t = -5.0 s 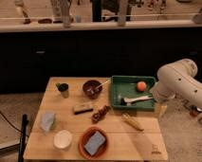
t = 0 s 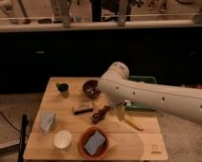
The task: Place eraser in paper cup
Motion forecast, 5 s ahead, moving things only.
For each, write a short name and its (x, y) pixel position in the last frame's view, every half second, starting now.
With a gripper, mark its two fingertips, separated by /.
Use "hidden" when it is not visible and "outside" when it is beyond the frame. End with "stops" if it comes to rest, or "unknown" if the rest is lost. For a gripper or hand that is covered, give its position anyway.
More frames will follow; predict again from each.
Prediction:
robot's right gripper: (121, 121)/(111, 100) (115, 121)/(105, 100) (111, 120)/(101, 100) (109, 118)/(99, 98) (107, 116)/(96, 97) (105, 114)/(94, 96) (103, 113)/(91, 96) (100, 112)/(88, 95) (97, 112)/(85, 95) (95, 111)/(83, 95) (92, 111)/(79, 95)

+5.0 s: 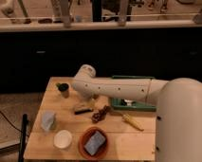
robot's right gripper: (92, 111)/(79, 95) (89, 109)/(78, 96) (89, 110)/(77, 96) (85, 109)/(74, 97) (85, 113)/(74, 98) (84, 117)/(77, 100) (85, 118)/(80, 101) (86, 117)/(80, 100) (86, 114)/(82, 103) (86, 112)/(82, 103) (84, 106)/(83, 103)

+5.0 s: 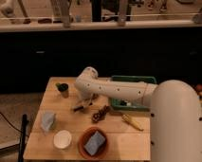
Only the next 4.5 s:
wooden eraser with black felt: (82, 105) (79, 107) (77, 109) (74, 112) (72, 114) (69, 116) (66, 118) (64, 120) (61, 122) (59, 124)
robot's right gripper: (84, 106)/(83, 103) (82, 104)/(82, 102) (80, 104)/(79, 102) (76, 105)/(75, 104) (72, 107)/(71, 105) (69, 111)/(68, 109) (67, 115)/(66, 113) (66, 117)/(64, 116) (64, 120)/(63, 119) (63, 122)/(62, 120)

